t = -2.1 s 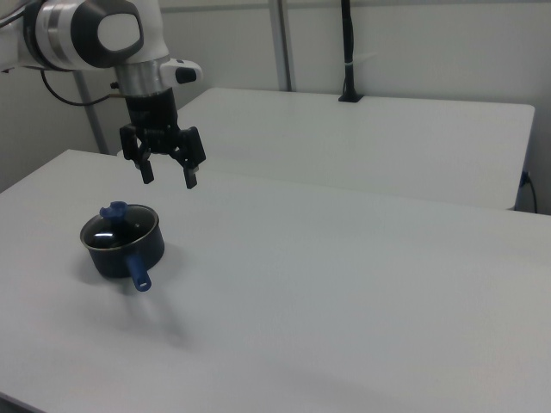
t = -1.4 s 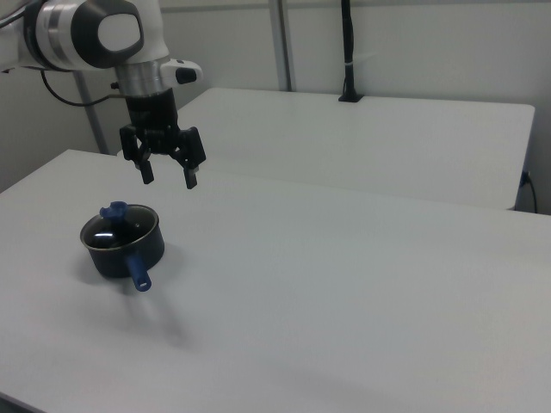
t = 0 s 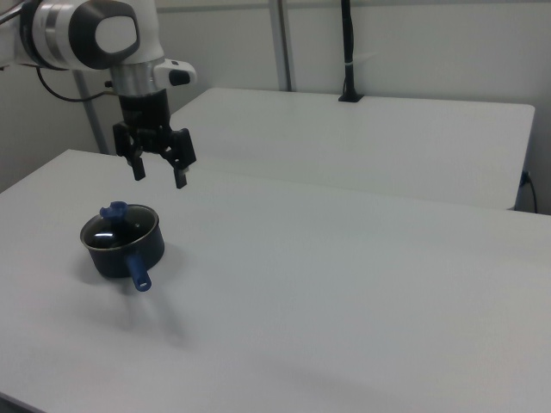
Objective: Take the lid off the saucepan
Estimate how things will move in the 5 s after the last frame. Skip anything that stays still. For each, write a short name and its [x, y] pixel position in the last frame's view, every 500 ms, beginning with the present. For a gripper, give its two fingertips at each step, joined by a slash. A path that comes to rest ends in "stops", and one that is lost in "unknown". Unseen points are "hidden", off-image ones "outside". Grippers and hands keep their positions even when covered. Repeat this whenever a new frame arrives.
gripper: [181, 186]/[143, 179] [150, 180]/[116, 171] [131, 191]/[106, 181] [126, 210]/[101, 200] [133, 214]/[110, 204] [133, 215]/[111, 206] [130, 216]/[110, 208] [125, 213]/[110, 206] stops

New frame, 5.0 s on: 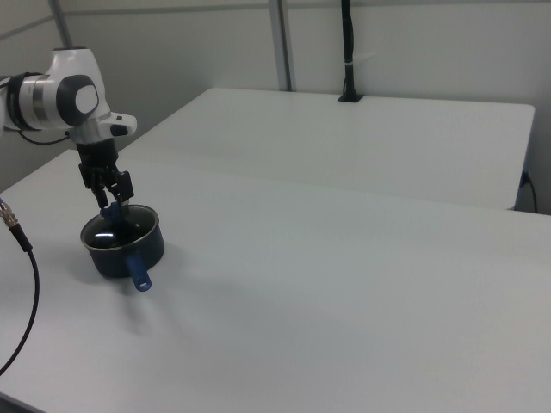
glass lid with blue knob: [120, 225] [119, 224] [119, 223] [118, 221] [115, 211] [155, 217] [195, 222] [214, 234] [221, 249] [229, 263] [229, 266]
gripper: [126, 214]/[106, 207] [121, 217]/[105, 212] [121, 217]/[106, 212] [122, 213]/[106, 207] [116, 201]/[101, 196] [144, 200]/[128, 195] [204, 207]/[186, 202] [228, 231]/[210, 226] [233, 245]/[215, 240] [235, 254]/[217, 249] [234, 259]/[216, 253]

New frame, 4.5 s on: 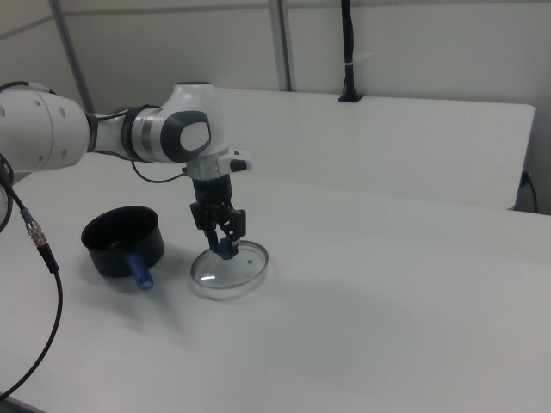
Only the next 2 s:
gripper: [235, 254]/[217, 249] [234, 259]/[216, 253] [234, 262]/[216, 256] [238, 259]/[212, 252] [216, 215]/[187, 207]

